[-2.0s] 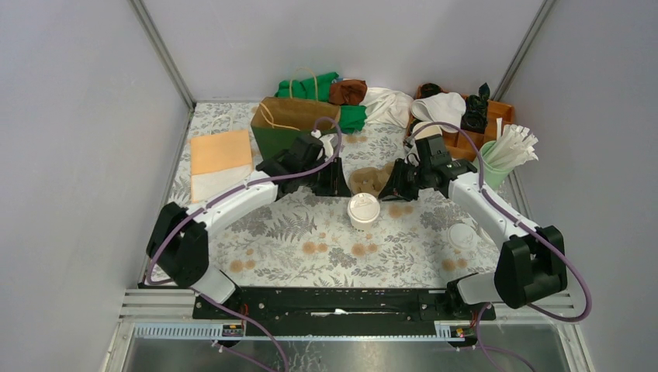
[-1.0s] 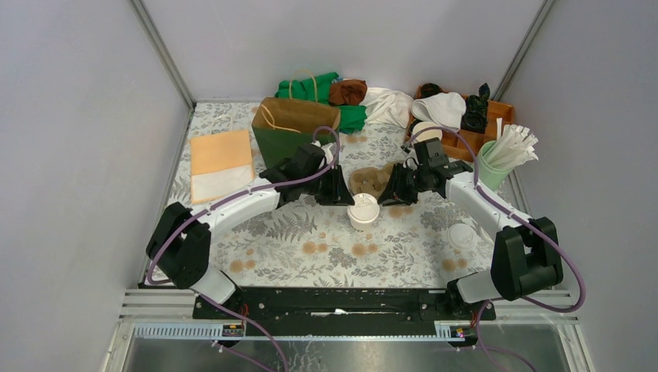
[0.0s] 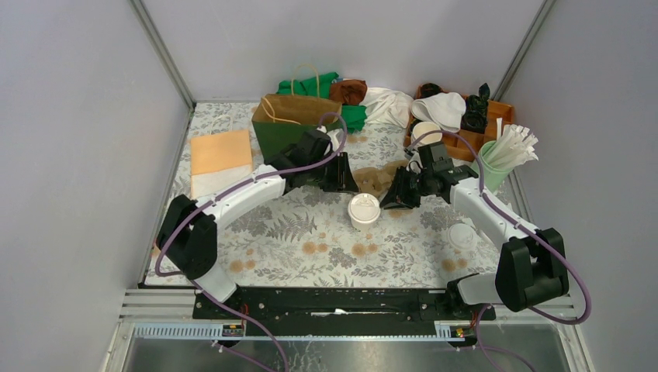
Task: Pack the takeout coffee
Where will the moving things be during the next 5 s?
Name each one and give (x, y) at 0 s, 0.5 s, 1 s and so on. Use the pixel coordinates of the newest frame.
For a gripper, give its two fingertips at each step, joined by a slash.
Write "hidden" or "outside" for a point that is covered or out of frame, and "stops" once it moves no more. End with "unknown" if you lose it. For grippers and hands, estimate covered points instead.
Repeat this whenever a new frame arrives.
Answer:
left gripper: (359, 191)/(351, 191) (348, 213)/(340, 214) (348, 215)/(340, 217) (348, 215)/(340, 216) (348, 214)/(340, 216) (349, 214)/(340, 216) (349, 214)/(341, 216) (350, 214)/(342, 216) (351, 212)/(342, 214) (350, 206)/(342, 208) (352, 200)/(343, 201)

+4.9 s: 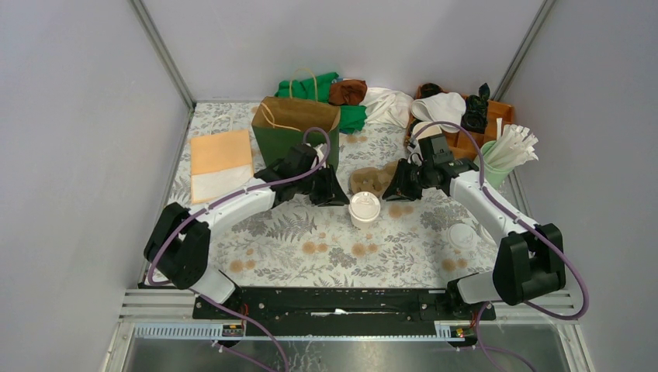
left gripper: (350, 203)/(341, 204) (358, 189)/(349, 190) (363, 184)/(355, 183) (371, 192)/(362, 190) (372, 195)/(363, 193) (368, 196)/(360, 194) (365, 197)/(356, 195) (364, 198)/(353, 196) (362, 199)/(348, 197) (352, 205)/(338, 206) (344, 201)/(330, 203)
right gripper: (382, 197)/(389, 200) (381, 201)/(390, 205) (381, 210)/(389, 215) (379, 214)/(386, 219) (377, 214)/(383, 218) (376, 214)/(382, 218) (376, 213)/(382, 216) (377, 208)/(383, 211) (377, 206)/(384, 210) (370, 216)/(381, 222) (367, 216)/(377, 223)

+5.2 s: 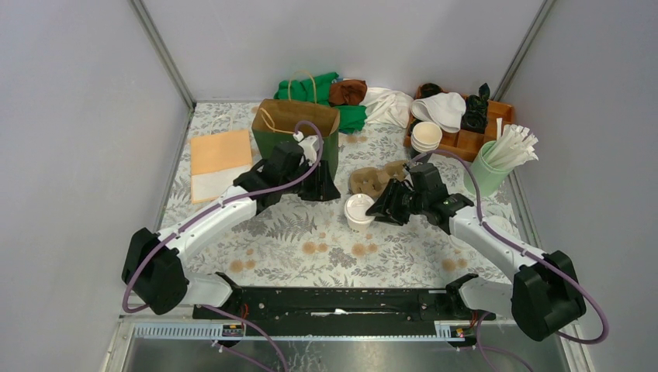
white plastic cup lid: (359, 208) (354, 200) stops
left gripper: (340, 196)/(326, 199) (341, 193)/(325, 195) (340, 188)/(324, 190) (342, 185)/(328, 187) (344, 185)/(330, 186) (344, 186)/(331, 187) (344, 185)/(331, 187) (343, 186)/(330, 188) (342, 187)/(329, 189) (342, 186)/(329, 187) (341, 173)/(327, 174)
right gripper: (366, 214)/(375, 220) (362, 205)/(371, 208) (362, 200)/(380, 204) (369, 201)/(381, 205) (369, 206)/(375, 210) (366, 206)/(372, 209) (365, 206)/(371, 209) (365, 206)/(371, 209) (364, 206)/(370, 209) (369, 200)/(375, 203) (373, 184)/(381, 188)

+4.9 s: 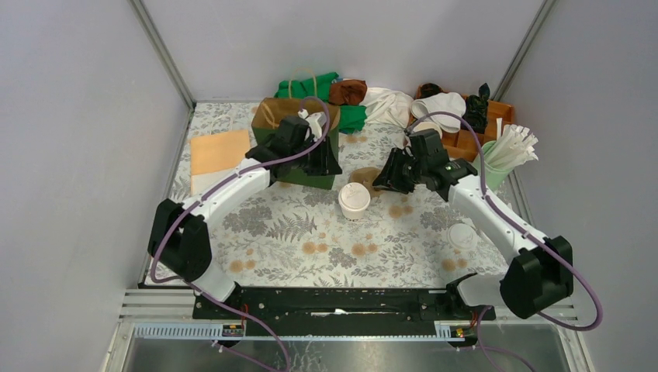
left gripper: (342, 173)/(328, 174) (335, 175)/(317, 180) (338, 189)/(320, 194) (337, 191)/(319, 196) (336, 188)/(316, 196) (325, 185)/(307, 195) (330, 190)/(314, 198) (335, 195)/(320, 201) stops
right gripper: (372, 185)/(378, 189) (375, 175)/(396, 184) (375, 169)/(397, 178) (376, 165)/(397, 174) (377, 160)/(397, 168) (373, 164)/(394, 169) (363, 177)/(383, 179) (352, 190)/(371, 188) (342, 199)/(361, 194) stops

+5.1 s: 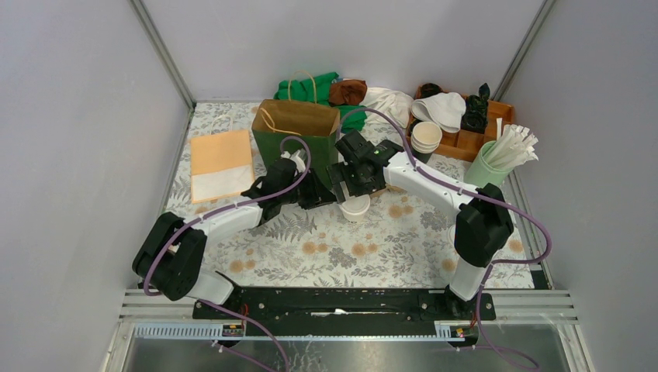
left gripper: (337, 199)/(324, 202) (337, 197)/(323, 201) (337, 195)/(323, 199) (339, 195)/(324, 198) (339, 194)/(324, 197) (339, 195)/(324, 198) (341, 192)/(328, 195) (343, 186)/(334, 192) (344, 188)/(338, 194) (347, 191)/(339, 196) (351, 192)/(340, 195)
right gripper: (340, 202)/(358, 196) (340, 198)/(357, 192) (340, 196)/(357, 190) (343, 199)/(361, 193) (345, 200)/(363, 195) (345, 200)/(363, 194) (347, 201)/(364, 195) (349, 204)/(366, 198) (351, 204)/(367, 198) (353, 203)/(370, 197) (361, 199)/(378, 195)

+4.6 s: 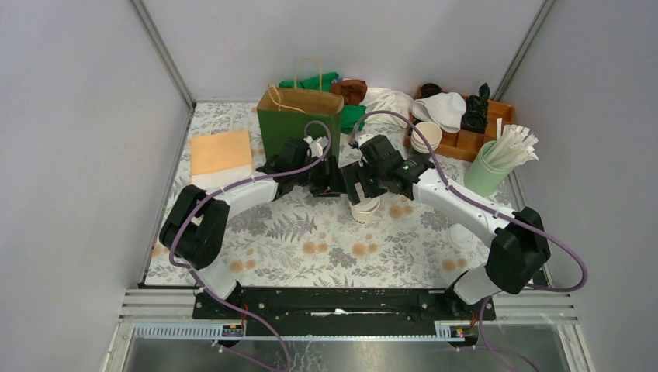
right gripper: (354, 203)/(371, 197) (364, 198)/(380, 194) (372, 197)/(385, 197) (374, 200)/(385, 202) (373, 202)/(383, 204) (373, 202)/(383, 205) (371, 199)/(380, 202) stops

